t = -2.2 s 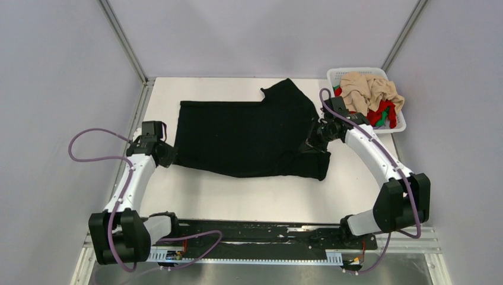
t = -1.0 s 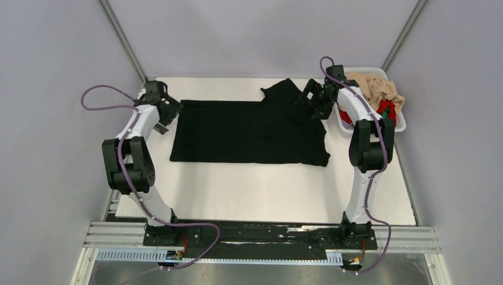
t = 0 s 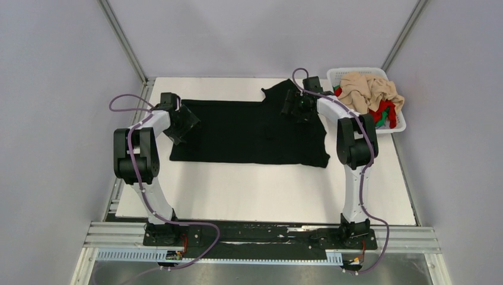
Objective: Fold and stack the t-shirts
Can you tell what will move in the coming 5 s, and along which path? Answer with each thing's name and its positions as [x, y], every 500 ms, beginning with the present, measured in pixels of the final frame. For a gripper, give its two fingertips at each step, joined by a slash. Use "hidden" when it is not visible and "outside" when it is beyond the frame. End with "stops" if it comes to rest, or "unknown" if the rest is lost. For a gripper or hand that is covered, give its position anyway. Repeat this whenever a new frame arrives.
black t-shirt: [253, 129] [256, 140] [259, 153] [261, 159] stops
robot's left gripper: [187, 141]/[200, 127] [189, 162]/[203, 148] [188, 171]/[203, 157] [178, 138]/[193, 125] [180, 131]/[188, 123] [185, 129]/[188, 125] [184, 124]/[188, 121] [185, 128]/[189, 124] [188, 126]/[188, 126] stops
robot's right gripper: [281, 115]/[299, 122] [292, 139]/[311, 146] [293, 141]/[313, 148] [295, 126]/[316, 133] [300, 129]/[322, 135] [302, 130]/[323, 136] [302, 133]/[324, 138] [303, 133]/[324, 139] [304, 133]/[326, 139] [301, 110]/[322, 116] [288, 98]/[302, 100]

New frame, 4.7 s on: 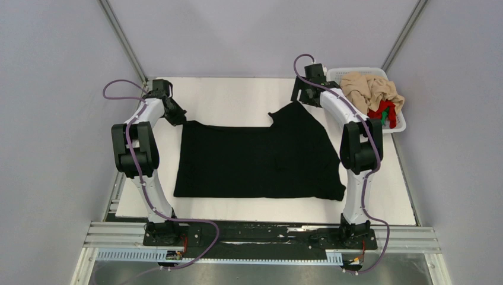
black t-shirt: [261, 159] [261, 159] [261, 159] [261, 159] [261, 161] [260, 165] [259, 170] [259, 173] [258, 174] stops
robot's left gripper: [186, 122]/[186, 122] [186, 123]/[186, 123] [187, 123]/[187, 123] [187, 123]/[187, 123] [187, 126]/[187, 126] [184, 134]/[184, 134] [184, 148]/[184, 148] [182, 169]/[182, 169] [179, 169]/[179, 169] [173, 151]/[173, 151] [157, 171]/[175, 157]
robot's right gripper: [295, 100]/[314, 104] [284, 101]/[296, 101] [286, 106]/[295, 106] [292, 105]/[293, 105] [299, 109]/[300, 109] [306, 125]/[306, 125] [312, 145]/[313, 145] [314, 168]/[315, 169] [310, 179]/[317, 181] [308, 178]/[330, 185] [309, 166]/[334, 173]

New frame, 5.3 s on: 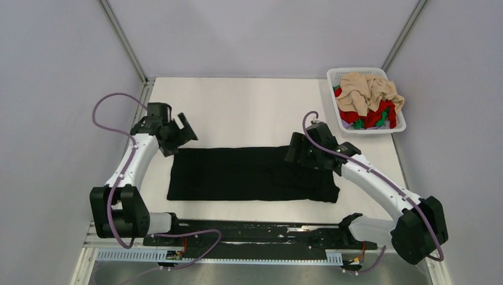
black t-shirt: [254, 174] [251, 168] [243, 150] [248, 144] [249, 142] [249, 142] [249, 142] [249, 142] [251, 147] [252, 137] [254, 125]
robot's left gripper: [180, 151]/[197, 139] [198, 172]/[215, 162] [215, 181]/[232, 172] [244, 180]/[260, 175] [226, 166]/[245, 164] [202, 195]/[220, 189] [210, 197]/[216, 195] [213, 197]/[213, 197] [216, 202]/[216, 202] [227, 168]/[227, 168] [231, 134]/[231, 134]
robot's right gripper: [286, 159]/[308, 164] [287, 171]/[308, 181] [271, 107]/[288, 116] [256, 88]/[270, 96] [263, 92]/[281, 96] [259, 172]/[278, 170] [258, 209]/[273, 200] [261, 208]/[264, 206] [265, 212]/[266, 212] [267, 178]/[268, 177] [269, 149]/[270, 149]

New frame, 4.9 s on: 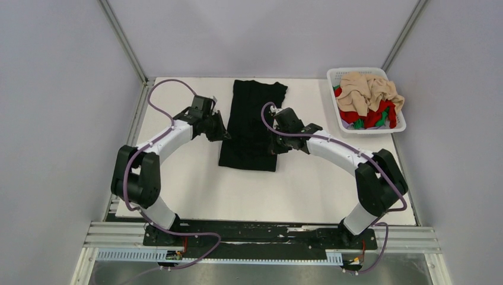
black t-shirt: [254, 125] [254, 123] [254, 121] [254, 121] [254, 121] [254, 121] [255, 120] [254, 132] [253, 135] stops
robot's left gripper: [230, 137]/[230, 137] [232, 124]/[232, 124] [230, 123]/[232, 122] [219, 122]/[236, 115] [210, 157]/[227, 151] [219, 159]/[226, 156] [228, 154]/[228, 154] [222, 166]/[222, 166] [217, 160]/[217, 160] [225, 121]/[225, 121] [230, 110]/[230, 110]
robot's right gripper: [269, 152]/[270, 152] [274, 138]/[274, 138] [272, 133]/[274, 133] [267, 126]/[287, 127] [268, 154]/[287, 156] [269, 162]/[279, 163] [271, 161]/[274, 161] [270, 173]/[271, 173] [268, 176]/[268, 176] [275, 140]/[276, 140] [279, 126]/[280, 126]

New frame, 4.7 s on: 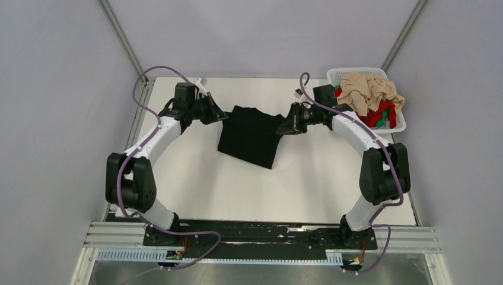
black t-shirt: [251, 136] [251, 134] [253, 133] [253, 132] [253, 132] [253, 131] [263, 146] [267, 153] [269, 153] [257, 145] [210, 116]
robot's left gripper: [227, 116]/[227, 116] [233, 110]/[233, 110] [231, 107]/[244, 99] [241, 111]/[254, 105] [243, 108]/[256, 101] [246, 108]/[258, 102] [240, 132]/[254, 126] [231, 131]/[248, 127] [235, 155]/[246, 152] [232, 138]/[232, 138] [190, 107]/[190, 107]
robot's right gripper: [277, 132]/[277, 132] [280, 124]/[281, 125] [282, 108]/[294, 118] [264, 109]/[277, 117] [262, 108]/[274, 117] [268, 112]/[279, 122] [268, 118]/[280, 127] [273, 121]/[289, 127] [292, 134]/[311, 142] [301, 132]/[321, 140] [313, 128]/[335, 136]

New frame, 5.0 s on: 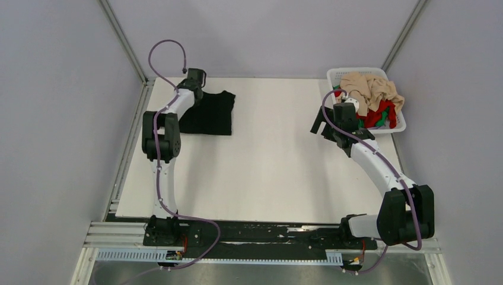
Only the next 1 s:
black t-shirt: [207, 113] [197, 103] [192, 101]
robot's left gripper: [186, 104]/[186, 104] [167, 90]/[168, 90] [150, 83]/[168, 84]

